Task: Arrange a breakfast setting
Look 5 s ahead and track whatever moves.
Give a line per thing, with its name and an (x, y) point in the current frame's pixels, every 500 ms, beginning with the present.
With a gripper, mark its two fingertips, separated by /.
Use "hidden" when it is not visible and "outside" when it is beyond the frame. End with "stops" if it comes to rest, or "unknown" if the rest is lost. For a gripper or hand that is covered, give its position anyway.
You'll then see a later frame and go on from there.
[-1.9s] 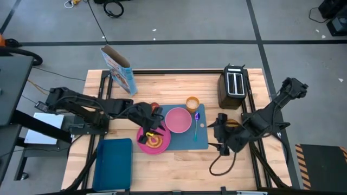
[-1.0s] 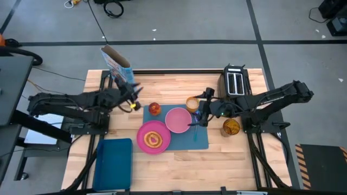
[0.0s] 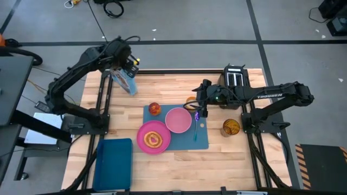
blue cereal box: (120, 72) (120, 72) (120, 72) (121, 71) (124, 66) (129, 65) (139, 68) (144, 71) (145, 69) (144, 64) (178, 71)
robot's left gripper: (126, 62)/(132, 66) (128, 65)/(133, 70) (126, 64)/(132, 68) (127, 74)/(131, 78) (130, 74)/(130, 74) (131, 61)/(131, 61) (141, 64)/(141, 64) (145, 68)/(145, 68) (147, 66)/(147, 66) (131, 46)/(135, 52) (121, 50)/(124, 60)
robot's right gripper: (190, 105)/(192, 91) (190, 105)/(192, 91) (191, 106)/(192, 92) (191, 106)/(193, 92) (190, 106)/(192, 92) (173, 96)/(176, 82) (157, 89)/(162, 74) (156, 79)/(163, 66) (158, 75)/(161, 70) (162, 75)/(163, 74) (196, 79)/(196, 77)

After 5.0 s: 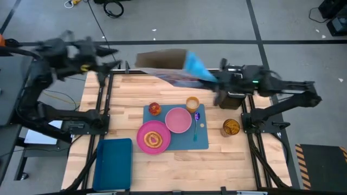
blue cereal box: (178, 71) (180, 77) (181, 84) (181, 81) (172, 70) (173, 69) (181, 73) (183, 74) (188, 85) (203, 92) (215, 96)
robot's left gripper: (121, 50)/(124, 60) (162, 73)/(163, 85) (176, 82)/(173, 97) (175, 87)/(174, 91) (166, 79)/(166, 79) (168, 79)/(168, 79) (174, 83)/(174, 84) (176, 84)/(176, 85) (174, 88)/(171, 98) (168, 102)/(167, 111) (166, 116)/(165, 125)
robot's right gripper: (196, 79)/(196, 77) (211, 87)/(212, 85) (205, 92)/(205, 90) (203, 92)/(203, 88) (222, 89)/(224, 74) (208, 97)/(210, 80) (202, 91)/(204, 74) (205, 89)/(205, 80) (211, 91)/(211, 85) (225, 96)/(225, 90) (237, 98)/(237, 94)

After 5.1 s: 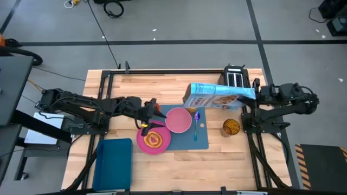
blue cereal box: (217, 96) (214, 109) (206, 112) (203, 111) (202, 112) (201, 111) (200, 111) (198, 111) (197, 111) stops
robot's left gripper: (167, 118)/(165, 126) (168, 116)/(168, 124) (170, 118)/(169, 125) (165, 115)/(165, 123) (162, 115)/(162, 123) (157, 114)/(157, 122) (153, 112)/(153, 120) stops
robot's right gripper: (236, 99)/(236, 95) (230, 108)/(230, 103) (225, 109)/(224, 104) (222, 107)/(221, 102) (221, 107)/(220, 102) (221, 108)/(220, 103) (220, 108)/(219, 103) (220, 107)/(219, 102) (217, 107)/(217, 102) (215, 108)/(215, 103) (215, 108)/(214, 103)

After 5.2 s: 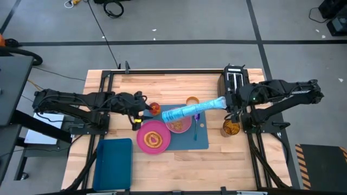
blue cereal box: (194, 110) (193, 111) (193, 112) (193, 113) (193, 114) (192, 115) (192, 115) (192, 116) (191, 117) (189, 118) (187, 120)
robot's right gripper: (214, 108)/(214, 103) (211, 110)/(210, 105) (213, 110)/(212, 105) (213, 111)/(212, 106) (212, 111)/(212, 106) (214, 111)/(213, 105) (217, 111)/(216, 105) (215, 112)/(214, 107) (211, 113)/(209, 108) stops

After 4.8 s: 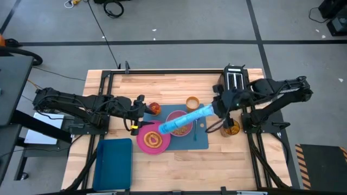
blue cereal box: (188, 119) (187, 120) (186, 121) (184, 121) (184, 122) (184, 122) (192, 118) (205, 112) (205, 107) (197, 102) (190, 102)
robot's left gripper: (156, 114)/(155, 123) (155, 114)/(154, 122) (153, 113)/(152, 122) (153, 113)/(152, 122) (153, 112)/(152, 121) (154, 112)/(152, 121) (151, 115)/(150, 124) (156, 114)/(156, 121) (154, 108)/(154, 118) (180, 98)/(179, 112) (185, 99)/(183, 111)
robot's right gripper: (208, 113)/(207, 108) (207, 113)/(205, 108) (206, 114)/(205, 109) (206, 115)/(204, 110) (204, 114)/(202, 109) (204, 115)/(203, 110) (212, 112)/(211, 107) (224, 111)/(223, 106) (227, 107)/(227, 101) (219, 107)/(219, 101) (209, 111)/(209, 105)

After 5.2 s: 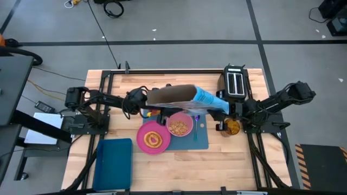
blue cereal box: (188, 100) (180, 88) (162, 75) (133, 68) (119, 70) (120, 71) (121, 73) (125, 75) stops
robot's left gripper: (184, 102)/(183, 109) (180, 97)/(180, 97) (156, 78)/(157, 79) (127, 79)/(128, 80) (118, 84)/(120, 84) (120, 87)/(126, 88) (126, 94)/(127, 94) (120, 94)/(126, 96) (121, 100)/(128, 103) (122, 109)/(127, 113) (137, 117)/(138, 123)
robot's right gripper: (208, 110)/(208, 103) (202, 112)/(204, 97) (203, 107)/(208, 92) (201, 106)/(206, 92) (187, 109)/(192, 94) (180, 110)/(184, 95) (180, 109)/(185, 94) (180, 110)/(184, 95) (181, 110)/(185, 95) (182, 112)/(185, 98) (183, 115)/(185, 104)

